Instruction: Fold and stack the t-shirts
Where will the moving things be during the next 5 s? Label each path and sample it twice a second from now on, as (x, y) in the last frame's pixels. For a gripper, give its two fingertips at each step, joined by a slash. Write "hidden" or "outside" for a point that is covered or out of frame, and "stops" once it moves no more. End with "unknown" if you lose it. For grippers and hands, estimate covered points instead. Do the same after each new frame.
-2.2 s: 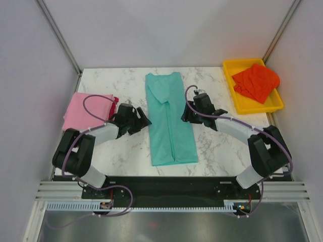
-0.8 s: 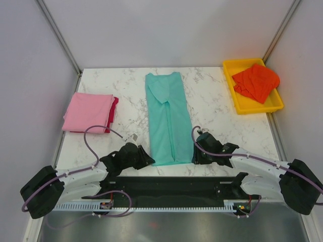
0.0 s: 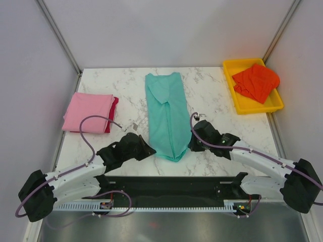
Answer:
teal t-shirt: (168, 116) (167, 109) (167, 105) (167, 103) (167, 103) (167, 103) (167, 103) (167, 103) (167, 103) (171, 112) (171, 114)
robot's left gripper: (155, 151)/(155, 151) (152, 130)/(152, 130) (149, 116)/(149, 116) (149, 106)/(149, 106) (144, 112)/(153, 104) (143, 124)/(150, 118) (145, 130)/(151, 127) (145, 133)/(150, 130) (150, 128)/(150, 128) (150, 138)/(150, 138) (152, 144)/(152, 144)
robot's right gripper: (189, 146)/(189, 146) (186, 123)/(186, 123) (185, 108)/(185, 108) (184, 99)/(184, 99) (184, 100)/(193, 102) (189, 120)/(197, 122) (186, 124)/(191, 126) (189, 125)/(189, 125) (189, 126)/(189, 126) (190, 136)/(190, 136) (193, 143)/(193, 143)

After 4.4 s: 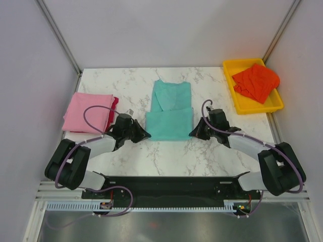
teal t-shirt: (171, 111) (171, 114) (171, 116) (171, 115) (173, 109) (174, 104) (175, 103) (175, 103) (176, 100) stops
robot's left gripper: (150, 135)/(150, 135) (152, 143)/(152, 143) (152, 139)/(152, 139) (152, 119)/(152, 119) (153, 107)/(153, 107) (148, 90)/(155, 80) (153, 102)/(159, 96) (154, 95)/(157, 92) (155, 92)/(156, 91) (152, 95)/(156, 91) (148, 100)/(154, 94)
robot's right gripper: (190, 135)/(190, 135) (192, 143)/(192, 143) (194, 135)/(194, 135) (191, 112)/(191, 112) (191, 97)/(191, 97) (184, 79)/(194, 86) (188, 86)/(195, 89) (188, 90)/(188, 90) (187, 82)/(187, 82) (182, 77)/(189, 80) (187, 89)/(195, 93)

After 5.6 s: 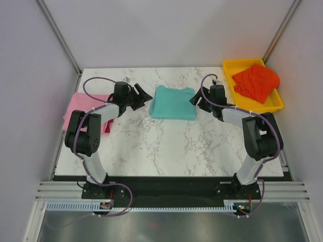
teal t-shirt: (174, 103) (174, 103) (174, 102) (174, 101) (172, 102) (174, 105) (174, 107) (173, 108) (174, 108) (175, 108) (183, 106)
folded pink t-shirt: (88, 113) (88, 113) (88, 113) (88, 113) (88, 113) (88, 113) (88, 113) (88, 113) (89, 113) (89, 112) (109, 110)
folded dark red t-shirt: (93, 114) (93, 114) hidden hidden hidden (93, 114) hidden (93, 114) hidden hidden (113, 112)
robot's left gripper: (145, 104)/(152, 98) (150, 104)/(159, 98) (152, 98)/(160, 94) (156, 95)/(157, 95) (154, 98)/(154, 98) (137, 106)/(150, 101) (119, 103)/(134, 102) (113, 109)/(121, 112) (111, 113)/(117, 117) (112, 116)/(112, 116) (132, 111)/(132, 111)
robot's right gripper: (191, 101)/(200, 105) (188, 99)/(196, 103) (189, 93)/(197, 97) (188, 94)/(189, 94) (188, 98)/(188, 98) (192, 102)/(192, 102) (191, 102)/(191, 102) (191, 103)/(191, 103) (190, 103)/(190, 103) (192, 103)/(192, 103) (202, 101)/(202, 101)

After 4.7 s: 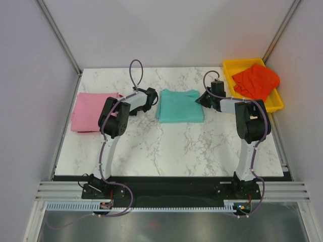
teal t-shirt: (180, 106) (186, 105) (188, 105) (190, 104) (190, 104) (190, 104) (190, 104) (190, 108) (181, 114) (159, 113) (130, 111)
folded pink t-shirt: (96, 112) (120, 108) stops
folded dark red t-shirt: (100, 113) (124, 110) stops
robot's left gripper: (119, 113)/(119, 113) (142, 109)/(146, 110) (154, 100)/(167, 100) (167, 91)/(179, 89) (168, 98)/(177, 95) (171, 93)/(177, 91) (175, 93)/(176, 93) (175, 96)/(175, 96) (168, 101)/(168, 101) (142, 96)/(142, 96) (111, 95)/(111, 95)
robot's right gripper: (198, 101)/(198, 101) (204, 101)/(204, 101) (209, 102)/(209, 102) (209, 102)/(209, 102) (209, 101)/(209, 101) (209, 101)/(209, 101) (209, 101)/(209, 101) (209, 102)/(209, 102) (208, 103)/(208, 103) (183, 105)/(183, 105) (150, 109)/(150, 109)

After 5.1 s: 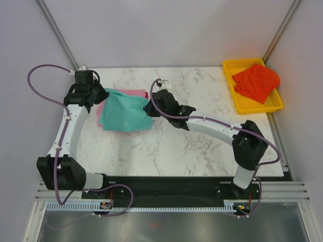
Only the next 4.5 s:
teal t-shirt: (126, 111) (121, 109) (118, 104) (120, 105) stops
robot's left gripper: (107, 95)/(107, 95) (98, 92)/(98, 92) (101, 86)/(105, 83) (98, 84)/(105, 78) (109, 96)/(114, 91) (130, 100)/(134, 95) (137, 106)/(141, 102) (142, 100)/(152, 94) (133, 127)/(144, 125) (133, 134)/(144, 132)
robot's right gripper: (145, 108)/(145, 108) (136, 105)/(136, 105) (136, 101)/(145, 101) (146, 95)/(153, 95) (140, 96)/(143, 96) (144, 98)/(144, 98) (142, 93)/(147, 93) (165, 90)/(175, 90) (197, 123)/(213, 123) (206, 123)/(221, 125)

